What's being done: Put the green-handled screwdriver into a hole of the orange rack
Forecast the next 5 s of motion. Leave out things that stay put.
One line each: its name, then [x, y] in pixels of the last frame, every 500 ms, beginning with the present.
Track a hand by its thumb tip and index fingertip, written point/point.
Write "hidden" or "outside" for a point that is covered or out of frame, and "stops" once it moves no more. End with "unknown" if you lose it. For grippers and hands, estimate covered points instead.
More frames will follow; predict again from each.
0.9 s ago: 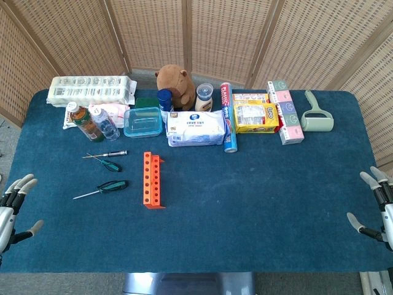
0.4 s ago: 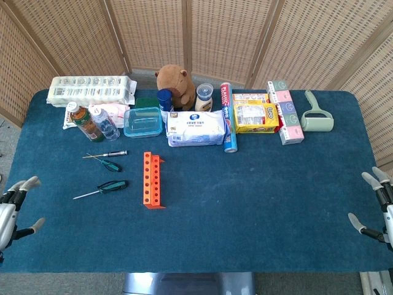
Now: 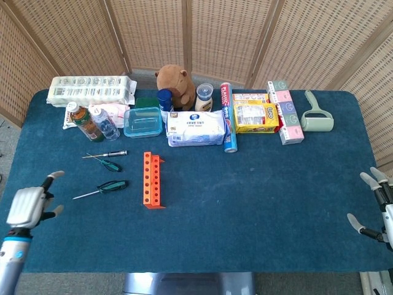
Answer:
large green-handled screwdriver: [106, 189] [106, 189] [106, 189] [106, 189] [106, 189] [106, 189] [102, 186] [104, 186] [107, 188] [112, 187] [125, 191]
left robot hand: [63, 206]/[64, 173] [94, 201]/[98, 176] [107, 198]/[110, 175] [117, 196]/[120, 176] [118, 193]/[123, 178] [119, 193]/[124, 180] [110, 190]/[117, 177] [104, 191]/[113, 178] [100, 193]/[111, 180] [106, 192]/[117, 181] [117, 197]/[129, 185]
right robot hand: [348, 214]/[360, 173] [351, 214]/[364, 173] [352, 213]/[366, 172] [353, 213]/[368, 171] [354, 212]/[369, 171] [354, 212]/[370, 170] [352, 213]/[368, 171] stops

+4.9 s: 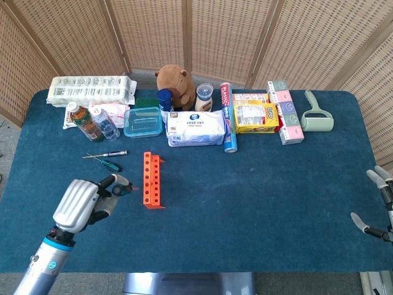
large green-handled screwdriver: [123, 190] [131, 202] [128, 199] [127, 196] [130, 195] [132, 196] [134, 196] [135, 195] [135, 196] [138, 196] [140, 202]
left robot hand: [116, 195]/[128, 184] [122, 206]/[136, 196] [119, 202]/[132, 192] [118, 199]/[130, 188] [121, 199]/[134, 188] [123, 200]/[136, 189] [125, 199]/[138, 188] [126, 199]/[138, 188] [127, 200]/[138, 188] [128, 199]/[139, 185] [128, 197]/[139, 176]

